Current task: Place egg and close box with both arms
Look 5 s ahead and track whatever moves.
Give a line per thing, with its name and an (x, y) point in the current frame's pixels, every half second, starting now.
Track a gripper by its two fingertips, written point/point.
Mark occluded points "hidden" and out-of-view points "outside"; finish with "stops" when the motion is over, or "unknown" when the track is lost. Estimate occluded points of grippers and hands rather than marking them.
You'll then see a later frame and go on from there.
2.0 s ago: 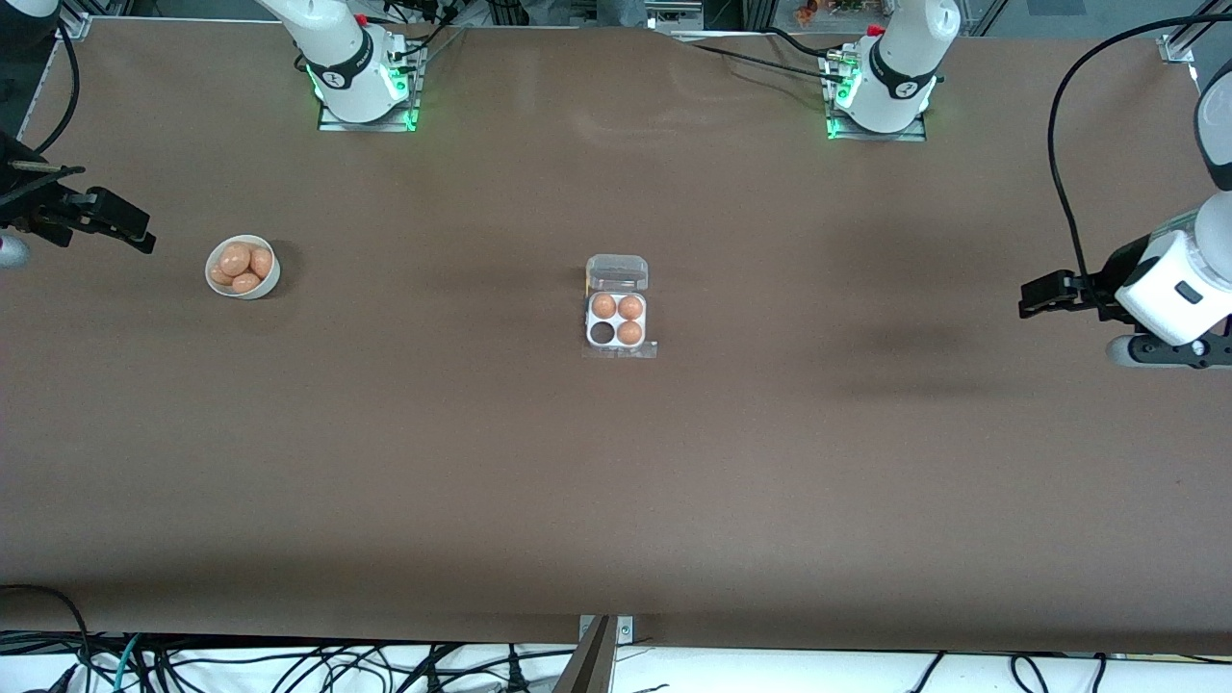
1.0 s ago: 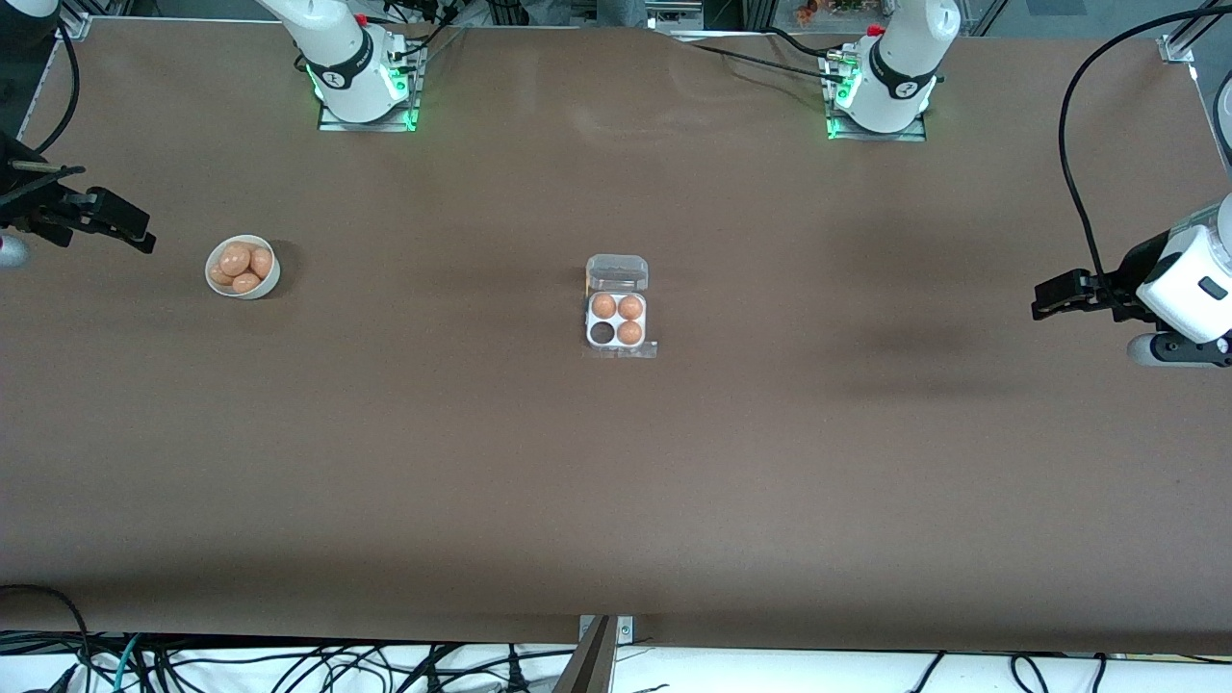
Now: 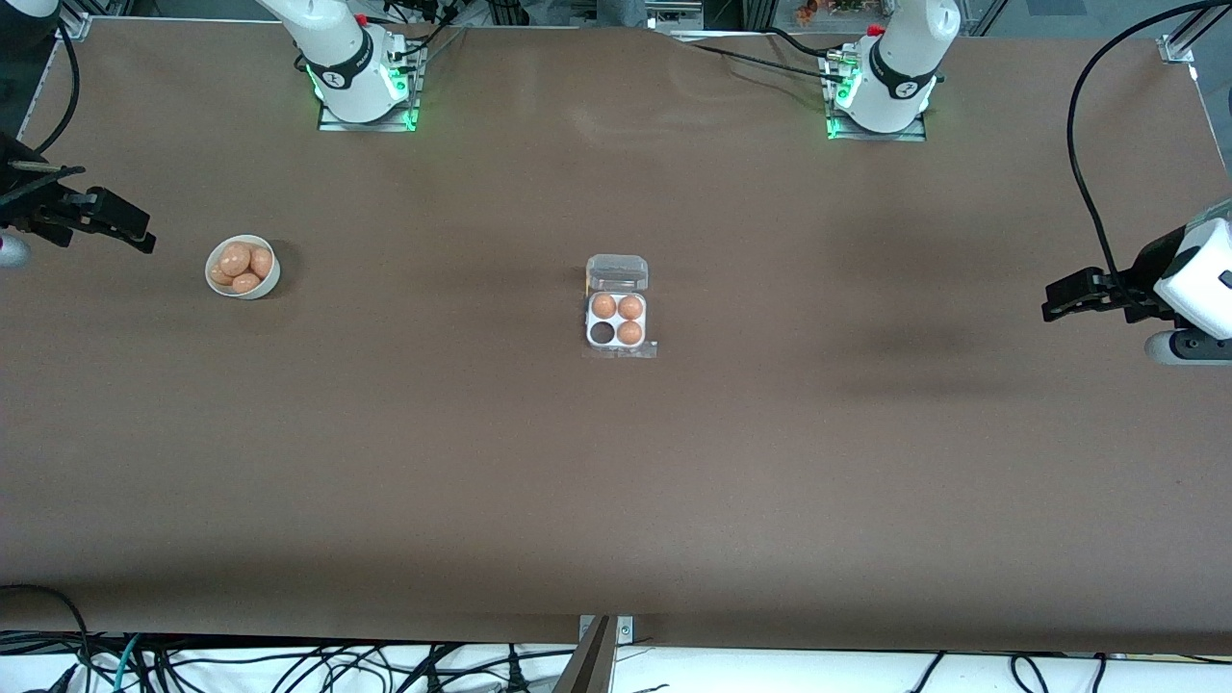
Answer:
robot's right gripper: (71, 239)/(147, 245) (71, 239)/(147, 245) (99, 251)/(171, 253) (118, 260)/(181, 266) (157, 265)/(211, 274) (182, 263)/(231, 273) (197, 258)/(244, 271) (205, 255)/(252, 268) (211, 251)/(256, 264) (217, 252)/(254, 262) (222, 253)/(251, 262)

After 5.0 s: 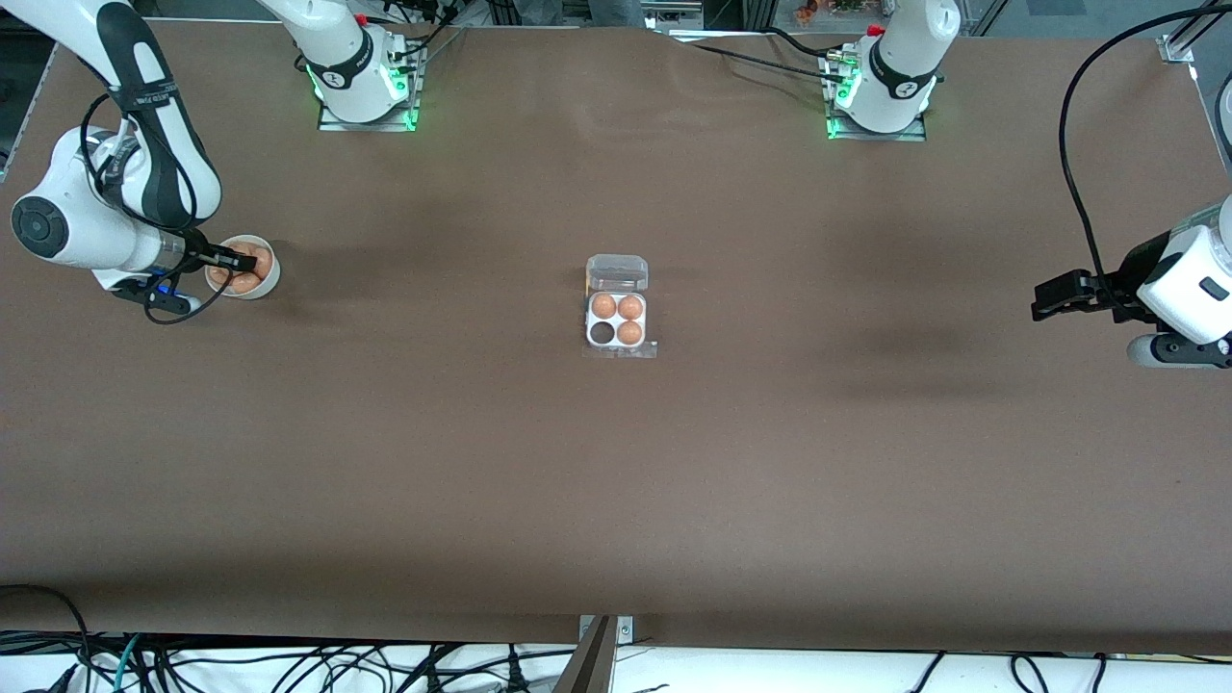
brown egg: (235, 258) (235, 258) (227, 252) (276, 268) (341, 286) (444, 310) (516, 333) (568, 342) (591, 337) (602, 326) (609, 319)
robot's right gripper: (222, 253)/(251, 262) (225, 254)/(248, 261) (213, 249)/(237, 256) (221, 256)/(246, 265) (331, 280)/(354, 294) (447, 302)/(463, 321) (513, 323)/(523, 345) (573, 330)/(581, 353) (598, 323)/(607, 345) (607, 313)/(616, 335) (607, 305)/(617, 326)

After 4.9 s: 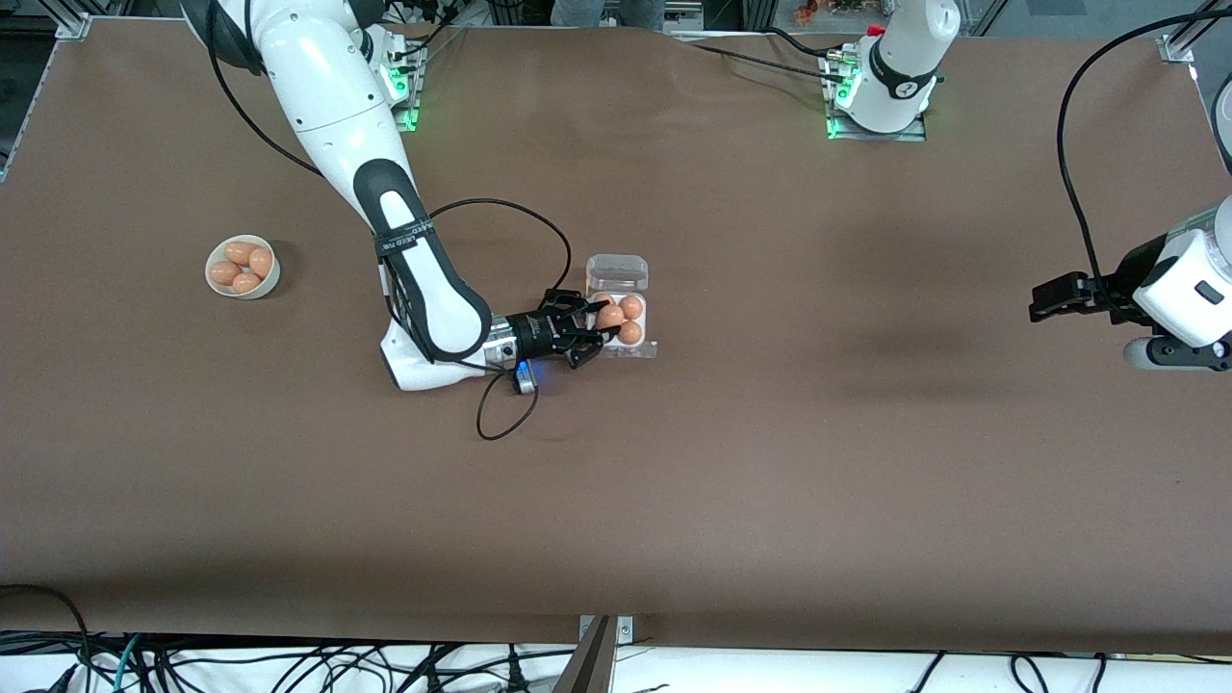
robot's left gripper: (1035, 314)/(1110, 315) (1033, 314)/(1108, 315) (1033, 314)/(1108, 316) (1025, 313)/(1100, 316) (905, 259)/(968, 267) (754, 223)/(810, 220) (700, 204)/(706, 203) (650, 184)/(651, 184) (622, 210)/(623, 210) (611, 234)/(611, 234) (613, 253)/(614, 253)
robot's right gripper: (607, 305)/(617, 327) (610, 302)/(620, 325) (607, 299)/(623, 340) (561, 327)/(584, 368) (452, 348)/(491, 379) (338, 359)/(395, 377) (153, 312)/(224, 323) (64, 225)/(143, 238) (59, 247)/(141, 253) (67, 253)/(147, 259) (75, 249)/(153, 254)

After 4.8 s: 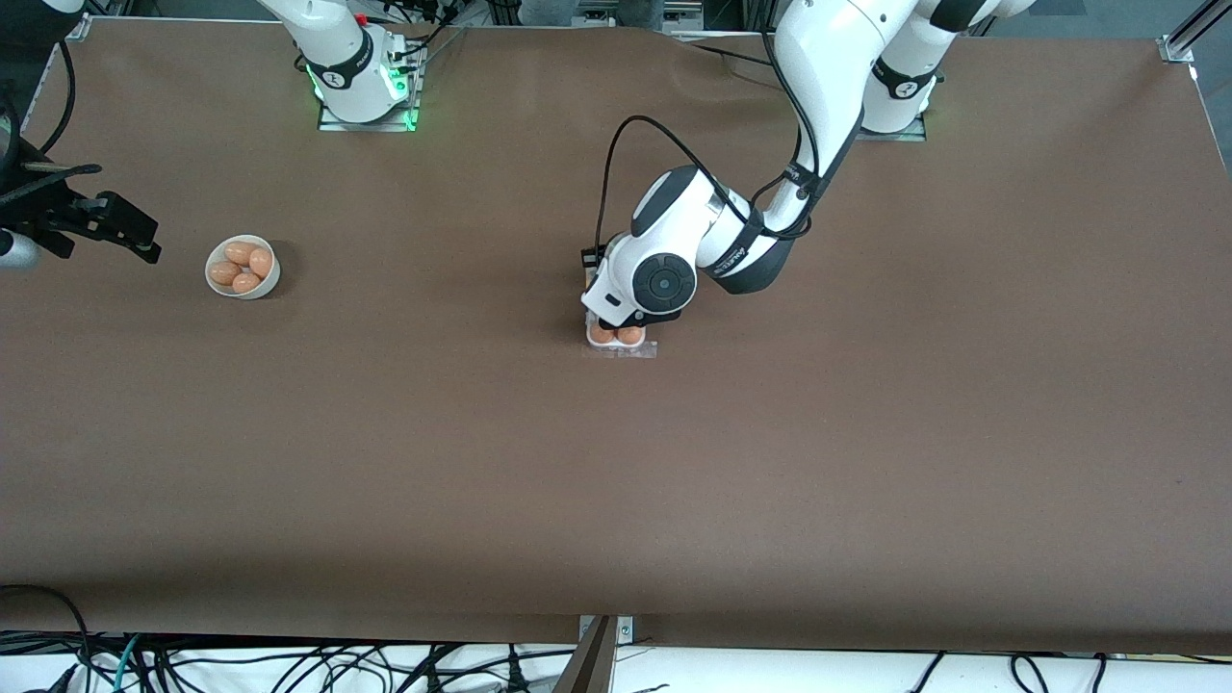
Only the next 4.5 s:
robot's left gripper: (612, 246)/(613, 246) (622, 279)/(624, 279) (683, 347)/(719, 341) (852, 381)/(920, 364) (960, 388)/(1031, 374) (1054, 358)/(1131, 350) (1024, 348)/(1095, 343) (1015, 322)/(1085, 317) stops

